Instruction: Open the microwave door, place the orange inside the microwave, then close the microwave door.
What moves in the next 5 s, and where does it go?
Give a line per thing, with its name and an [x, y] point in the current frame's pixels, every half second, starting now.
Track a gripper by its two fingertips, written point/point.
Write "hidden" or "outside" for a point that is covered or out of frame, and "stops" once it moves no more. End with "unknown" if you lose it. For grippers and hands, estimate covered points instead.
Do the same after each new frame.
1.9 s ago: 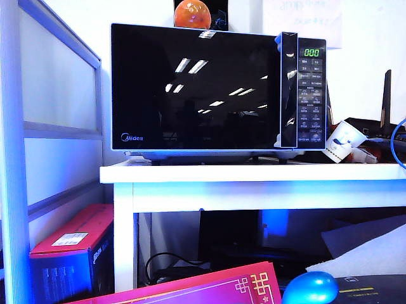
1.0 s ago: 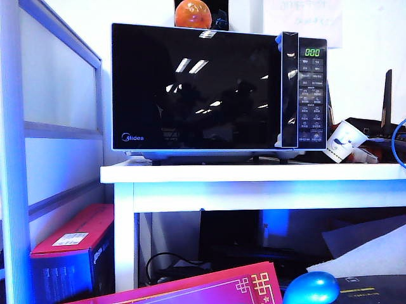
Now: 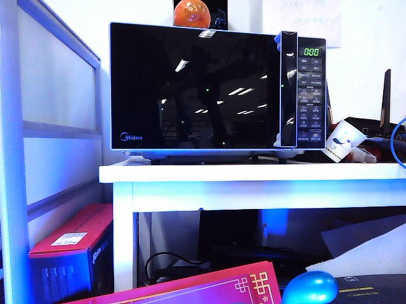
orange: [192, 15] [192, 15] [192, 15] [192, 15] [192, 15] [192, 15] [192, 15] [197, 15] [202, 15] [206, 15] [208, 15]
robot's left gripper: outside outside outside outside outside [168, 11]/outside [169, 11]/outside [182, 20]/[209, 9] [187, 23]/[215, 12] [193, 23]/[221, 12] [193, 23]/[222, 13]
robot's right gripper: outside outside [312, 15]/[313, 15] [298, 19]/[299, 19] [298, 20]/[299, 20] [291, 13]/[292, 14] [288, 11]/[289, 11] outside outside stops

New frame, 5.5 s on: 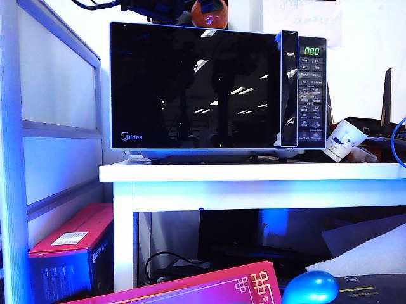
orange: [210, 15] [210, 14] [206, 5] hidden hidden hidden hidden hidden hidden hidden hidden
robot's left gripper: [196, 20]/[225, 9] [200, 19]/[221, 11] [198, 11]/[220, 2] outside outside outside outside outside stops
robot's right gripper: outside outside outside [288, 12]/[288, 13] [297, 48]/[298, 49] [286, 54]/[310, 57] [285, 56]/[320, 60] [278, 58]/[311, 62] [275, 61]/[308, 64] [273, 69]/[296, 71] [274, 70]/[294, 72]

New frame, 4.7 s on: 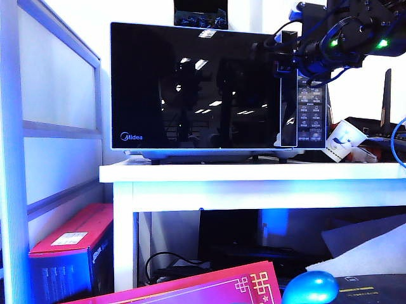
black microwave door: [202, 87] [202, 87] [202, 87] [204, 87] [205, 87] [205, 87] [207, 85] [210, 84] [209, 84] [206, 86] [204, 87]
robot's right gripper: [274, 70]/[294, 72] [274, 71]/[294, 73] [276, 72]/[289, 73] [279, 71]/[292, 73] [280, 70]/[295, 71] [263, 58]/[290, 64] [264, 32]/[290, 41] outside [326, 15]/[333, 15] [298, 48]/[305, 48] [303, 20]/[310, 20]

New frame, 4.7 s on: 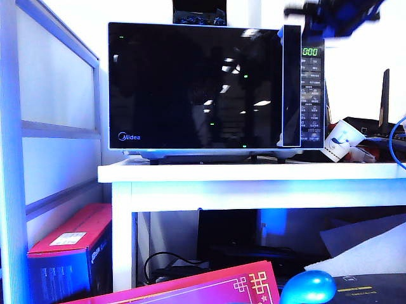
black microwave door: [204, 87] [205, 87] [205, 87] [204, 87] [206, 85] [208, 84] [208, 84] [207, 83] [207, 82] [208, 80] [208, 77]
robot's right gripper: [297, 35]/[303, 35] [317, 26]/[323, 26] [316, 51]/[322, 51] [295, 48]/[299, 48] [293, 29]/[297, 30] [315, 14]/[320, 14] [299, 41]/[303, 42] [290, 38]/[293, 38] [295, 29]/[296, 29] [288, 23]/[289, 24] [283, 15]/[284, 16]

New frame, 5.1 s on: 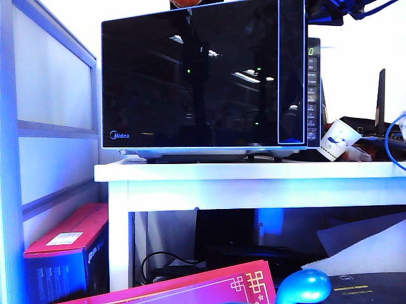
orange: [186, 0] [186, 2] [186, 11] hidden hidden hidden [199, 11] [212, 1] [214, 0] stops
black microwave door: [207, 77] [210, 77] [210, 76] [208, 74] [191, 72] [156, 73] [136, 73] [143, 73] stops
robot's left gripper: outside [174, 1]/outside [176, 19]/[199, 12] [175, 25]/[198, 18] [164, 16]/[188, 6] [164, 7]/outside [187, 18]/outside [203, 7]/outside [204, 5]/outside [205, 4]/outside [207, 1]/outside
robot's right gripper: [282, 14]/[283, 15] outside outside outside outside [281, 2]/[282, 2] [275, 2]/[277, 2] outside outside outside outside

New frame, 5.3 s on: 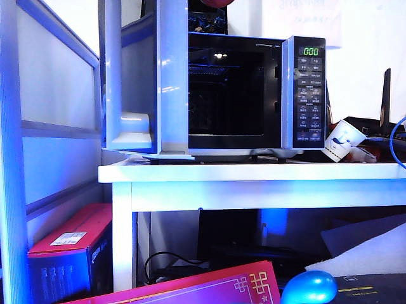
orange: [217, 0] [217, 0] [217, 0] [218, 0] [218, 0] [218, 0] [222, 0] [238, 1] [241, 14] [242, 43] [236, 57]
black microwave door: [145, 73] [145, 73] [145, 73] [145, 73] [145, 73] [145, 73] [145, 73] [144, 73] [127, 74] [84, 75] [88, 75]
robot's left gripper: outside outside outside outside outside outside [206, 4]/outside [195, 10]/outside [186, 16]/outside [183, 6]/outside [177, 15]/[182, 12]
robot's right gripper: outside outside outside outside outside outside outside outside [226, 6]/[245, 17] [221, 43]/[241, 50] [210, 67]/[229, 70]

